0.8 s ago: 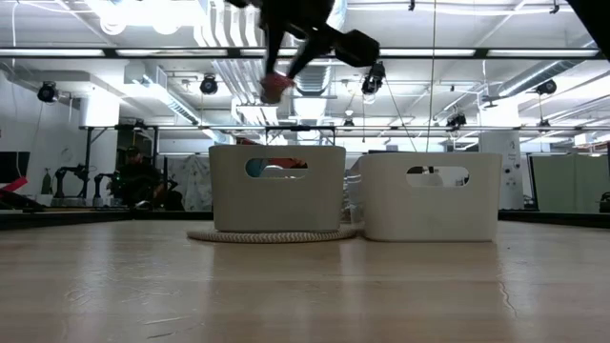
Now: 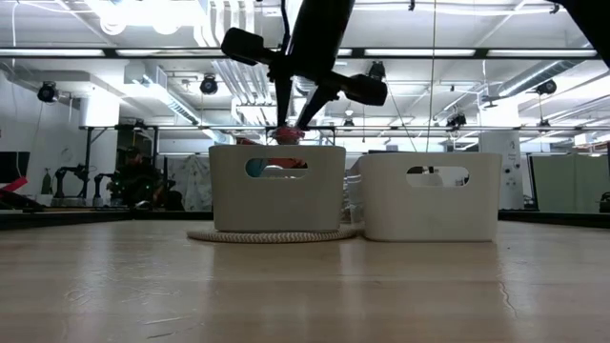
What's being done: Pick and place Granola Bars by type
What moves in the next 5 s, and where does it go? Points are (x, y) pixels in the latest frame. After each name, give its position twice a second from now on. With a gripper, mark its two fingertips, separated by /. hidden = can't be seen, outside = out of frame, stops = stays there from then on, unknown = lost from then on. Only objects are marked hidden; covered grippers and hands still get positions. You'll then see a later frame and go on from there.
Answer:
robot's left gripper: outside outside outside outside outside outside outside outside (175, 26)/(175, 26) (160, 43)/(160, 43) (143, 53)/(143, 53)
robot's right gripper: (283, 140)/(291, 142) (274, 145)/(287, 149) (260, 126)/(293, 138) (277, 63)/(278, 63) outside outside outside outside (491, 12)/(491, 12) (497, 35)/(497, 35) (501, 34)/(501, 34)

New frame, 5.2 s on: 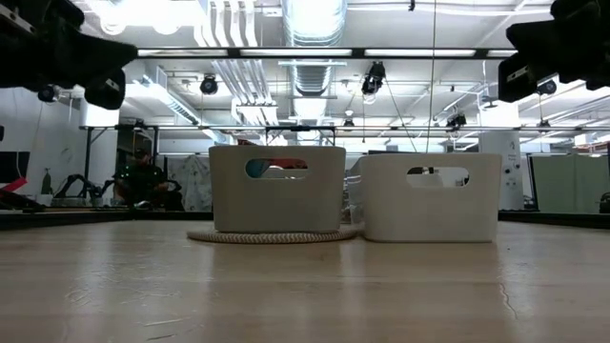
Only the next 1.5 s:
robot's left gripper: (140, 60)/(140, 60) (137, 78)/(137, 78) stops
robot's right gripper: (508, 31)/(508, 31) (507, 44)/(507, 44) (507, 50)/(507, 50) (507, 51)/(507, 51)

